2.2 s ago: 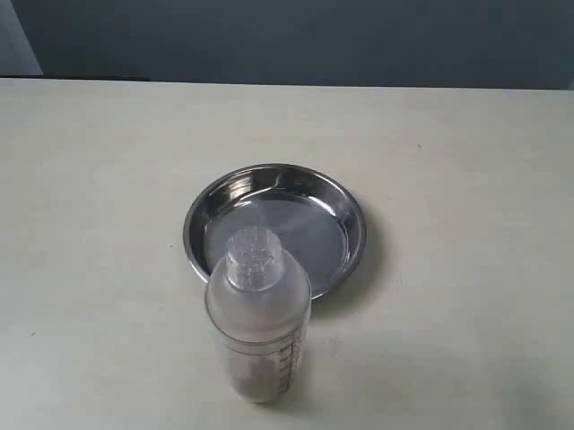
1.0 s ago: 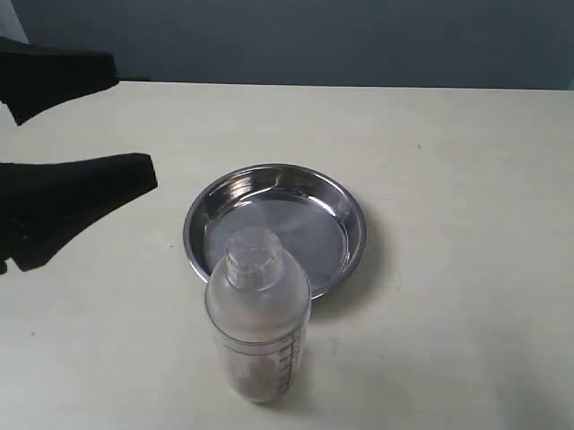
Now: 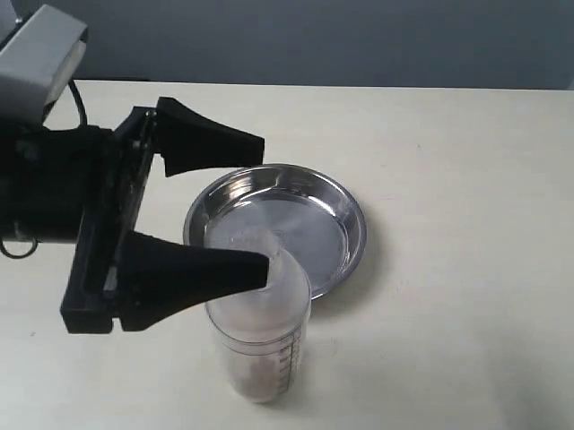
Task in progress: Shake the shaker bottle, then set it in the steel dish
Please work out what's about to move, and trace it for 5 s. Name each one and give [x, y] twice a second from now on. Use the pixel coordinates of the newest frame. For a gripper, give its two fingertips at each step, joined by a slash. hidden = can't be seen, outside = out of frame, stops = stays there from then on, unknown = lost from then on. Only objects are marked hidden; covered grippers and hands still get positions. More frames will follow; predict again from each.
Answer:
robot's left gripper: [271, 131]/[286, 241] [202, 41]/[258, 119] outside outside outside outside [25, 7]/[55, 12] [86, 146]/[111, 166] [126, 167]/[174, 265] [217, 156]/[257, 278] [264, 195]/[304, 288]

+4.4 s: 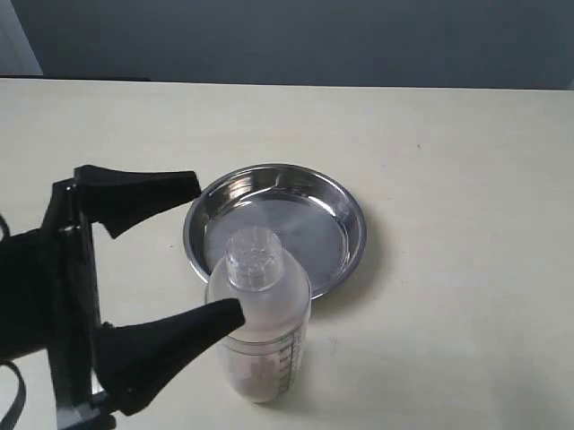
clear plastic shaker bottle: [258, 314] [258, 314] [258, 314] [258, 313] [258, 312] [271, 303] [288, 292] [284, 259] [273, 187] [276, 56] [276, 24]
robot's left gripper: [195, 162]/[235, 287] [261, 196]/[300, 291] [273, 211]/[310, 304] [277, 237]/[311, 327] [277, 258]/[309, 346] [293, 259]/[324, 347] [308, 265]/[339, 335] [305, 261]/[339, 328] [292, 191]/[336, 256] [282, 96]/[343, 134] [285, 54]/[351, 92]

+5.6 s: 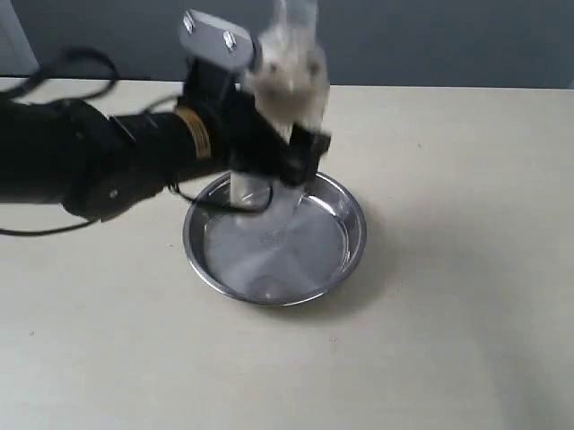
clear plastic shaker bottle: [279, 116] [281, 92] [274, 80] [275, 32] [276, 23] [282, 90] [253, 140] [207, 105] [214, 102] [235, 113] [263, 126]
robot's left gripper: [282, 93]/[347, 115] [285, 45]/[355, 77] [257, 85]/[324, 109] [259, 95]/[327, 118] outside/[337, 5] [254, 84]/[326, 109] [248, 83]/[319, 109] [224, 105]/[291, 139] [230, 106]/[298, 139] [233, 95]/[304, 117] [266, 18]/[347, 49]

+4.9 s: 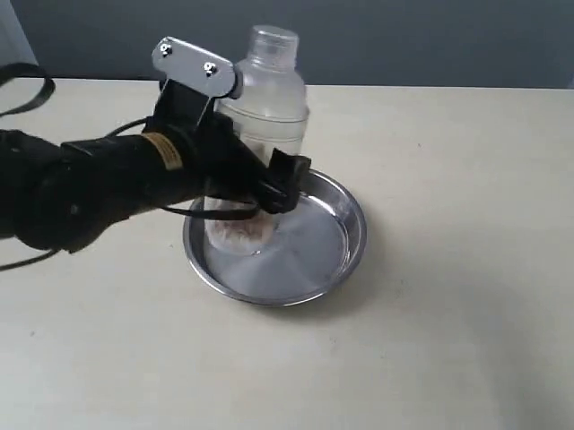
clear plastic shaker bottle: [258, 143] [283, 56] [264, 88] [257, 132] [256, 158] [268, 111] [247, 56] [260, 128] [255, 99] [282, 123] [280, 130]
robot's left gripper: [254, 115]/[322, 143] [272, 19]/[353, 52] [259, 72]/[331, 94] [292, 63]/[367, 97] [279, 77]/[352, 108] [273, 118]/[340, 153] [235, 31]/[314, 56] [252, 100]/[322, 127] [267, 7]/[352, 42] [248, 150]/[314, 175] outside/[359, 31]

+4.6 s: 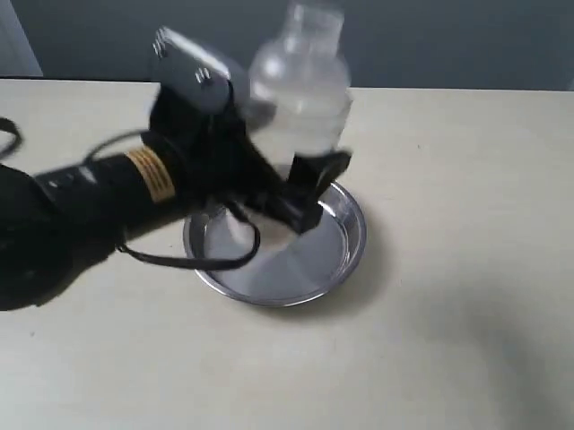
clear plastic shaker bottle: [289, 131] [278, 130] [268, 129] [261, 129] [260, 138] [265, 113] [256, 64] [246, 83] [267, 124] [266, 133] [271, 167]
robot's left gripper: [279, 109]/[351, 148] [270, 60]/[349, 87] [254, 80]/[324, 106] [259, 2]/[341, 29] [244, 15]/[323, 46] [272, 120]/[338, 154] [270, 75]/[343, 109] [226, 53]/[302, 75] [245, 89]/[314, 118] [259, 123]/[322, 146] [258, 147]/[318, 169]

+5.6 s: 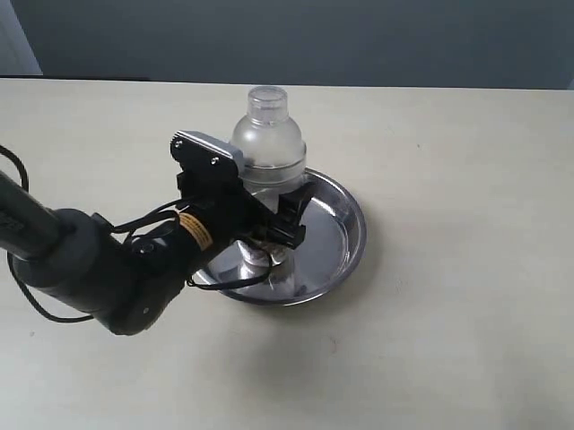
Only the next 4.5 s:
clear plastic shaker bottle: [268, 176] [277, 182] stops
robot's left gripper: [256, 159]/[314, 181] [264, 160]/[331, 192] [262, 150]/[331, 181] [256, 124]/[330, 154] [246, 59]/[332, 97] outside outside outside outside outside

